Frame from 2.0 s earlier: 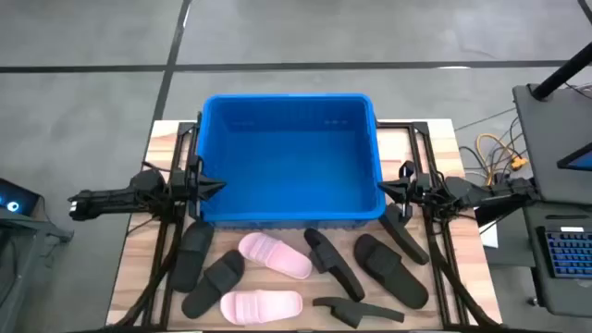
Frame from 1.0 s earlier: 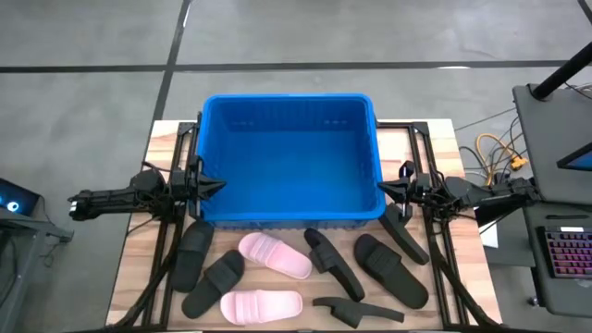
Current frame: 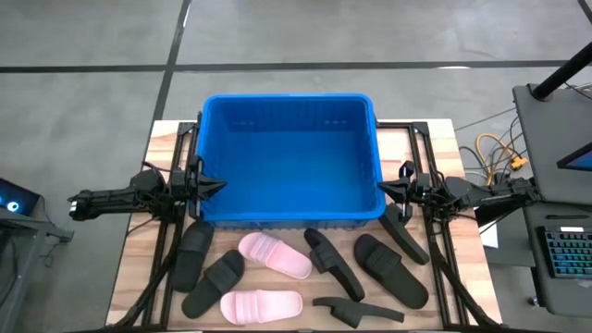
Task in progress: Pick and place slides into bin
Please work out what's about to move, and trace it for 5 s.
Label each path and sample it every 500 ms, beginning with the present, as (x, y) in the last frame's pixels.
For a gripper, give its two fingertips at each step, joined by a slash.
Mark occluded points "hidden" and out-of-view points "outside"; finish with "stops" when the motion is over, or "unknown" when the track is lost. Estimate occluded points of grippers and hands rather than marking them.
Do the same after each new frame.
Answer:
left gripper: (227, 182)/(227, 184) (227, 182)/(227, 184) (227, 182)/(227, 184) (219, 176)/(219, 178) (181, 147)/(183, 148) (178, 137)/(180, 139) (183, 133)/(185, 135) (189, 129)/(190, 131) (193, 129)/(195, 130) stops
right gripper: (377, 186)/(377, 184) (377, 186)/(377, 184) (378, 185)/(378, 183) (386, 177)/(386, 175) (410, 154)/(411, 152) (408, 155)/(410, 153) (401, 162)/(401, 160) (393, 169)/(393, 166) (409, 182)/(409, 179) (413, 199)/(413, 194) (418, 205)/(418, 199)

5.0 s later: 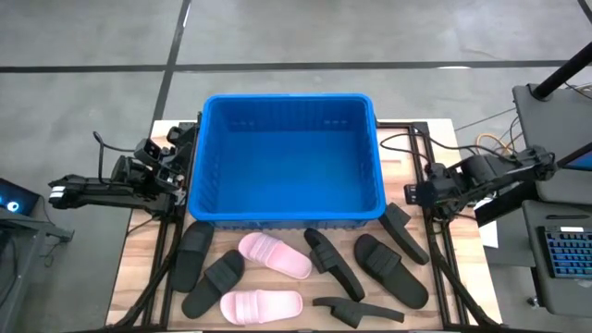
black slide sandal: (402, 232) (402, 232) (402, 232) (402, 232) (402, 232) (402, 232) (402, 232) (402, 232) (403, 230) (406, 218) (406, 199)
right gripper: (418, 205)/(418, 199) (419, 216)/(422, 208) (415, 231)/(422, 223) (410, 239)/(420, 230) (407, 244)/(420, 235) (405, 248)/(418, 238) (406, 250)/(418, 242) (407, 248)/(416, 243) (409, 246)/(415, 243) (411, 238)/(416, 234) (411, 225)/(415, 222)

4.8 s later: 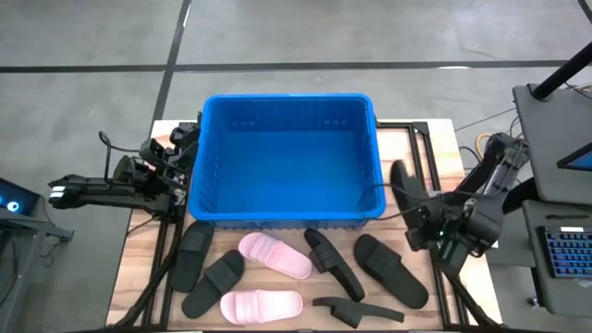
black slide sandal: (410, 203) (401, 193) (393, 184) (391, 172) (373, 175) (349, 179) (332, 180) (327, 180) (325, 187) (322, 195) (316, 200)
left gripper: (199, 130)/(201, 131) (199, 130)/(201, 131) (199, 130)/(201, 131) (199, 130)/(201, 131) (199, 130)/(201, 131) (199, 130)/(201, 132) (198, 130)/(202, 138) (203, 132)/(200, 147) (220, 142)/(214, 161) (248, 151)/(245, 172) (269, 157)/(266, 178)
right gripper: (413, 228)/(418, 224) (408, 222)/(411, 218) (402, 217)/(403, 212) (395, 210)/(396, 206) (379, 213)/(380, 208) (360, 212)/(362, 207) (348, 205)/(351, 200) (344, 201)/(347, 196) (345, 203)/(347, 198) (341, 206)/(343, 201) (337, 209)/(337, 203)

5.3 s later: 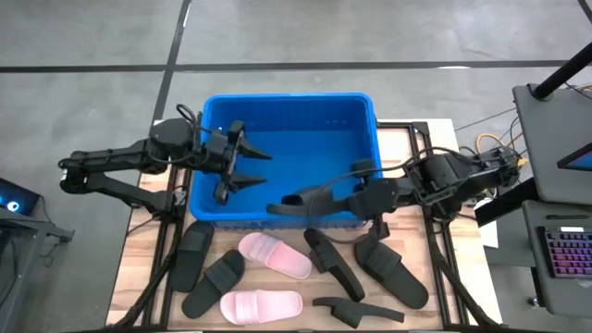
black slide sandal: (311, 203) (309, 196) (307, 195) (305, 195) (304, 195) (304, 195) (304, 194) (303, 192) (298, 183) (285, 164) (273, 144)
left gripper: (272, 158)/(267, 179) (284, 166)/(279, 189) (288, 167)/(282, 190) (291, 168)/(285, 191) (294, 169)/(288, 191) (296, 172)/(292, 191) (296, 177)/(293, 189) (292, 181)/(291, 187) (287, 174)/(286, 179) (275, 161)/(276, 165) (264, 148)/(266, 152)
right gripper: (334, 209)/(334, 203) (330, 201)/(330, 196) (328, 201)/(327, 195) (325, 201)/(325, 195) (323, 201)/(322, 195) (323, 200)/(322, 195) (323, 199)/(323, 194) (323, 199)/(322, 190) (327, 194)/(326, 177) (341, 178)/(340, 157) (355, 162)/(355, 138)

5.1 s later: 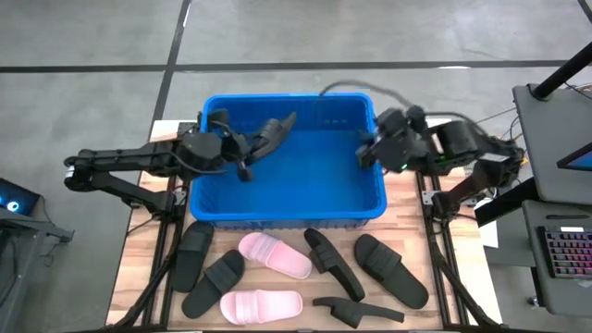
black slide sandal: (269, 139) (264, 136) (257, 135) (247, 141) (244, 141) (245, 150) (242, 153) (237, 153) (232, 156) stops
left gripper: (261, 144)/(264, 148) (259, 142)/(263, 144) (255, 141)/(260, 142) (245, 146)/(250, 147) (242, 147)/(246, 148) (242, 154)/(247, 155) (239, 157)/(244, 158) (235, 158)/(241, 158) (230, 160)/(236, 160) stops
right gripper: (359, 157)/(359, 132) (365, 133)/(370, 112) (367, 129)/(373, 108) stops

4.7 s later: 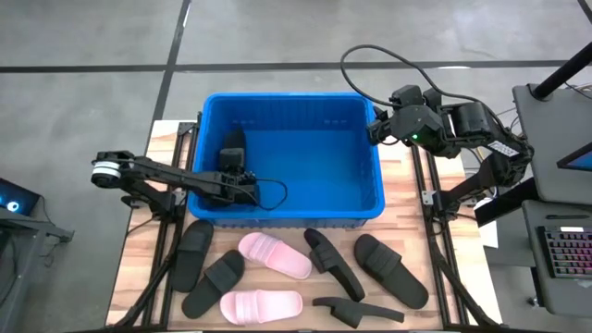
left gripper: (231, 163)/(237, 163) (230, 164)/(237, 164) (230, 165)/(238, 167) (230, 166)/(237, 177) (231, 166)/(235, 186) (233, 163)/(235, 186) (244, 151)/(249, 174) (264, 142)/(272, 164) (278, 148)/(286, 168) stops
right gripper: (367, 129)/(374, 107) (367, 129)/(374, 107) (367, 129)/(374, 107) (367, 129)/(374, 107) (367, 129)/(374, 107) (367, 129)/(374, 107) (367, 133)/(372, 112) (370, 146)/(372, 126) (372, 162)/(375, 144) (376, 201)/(379, 181) (381, 241)/(379, 224)

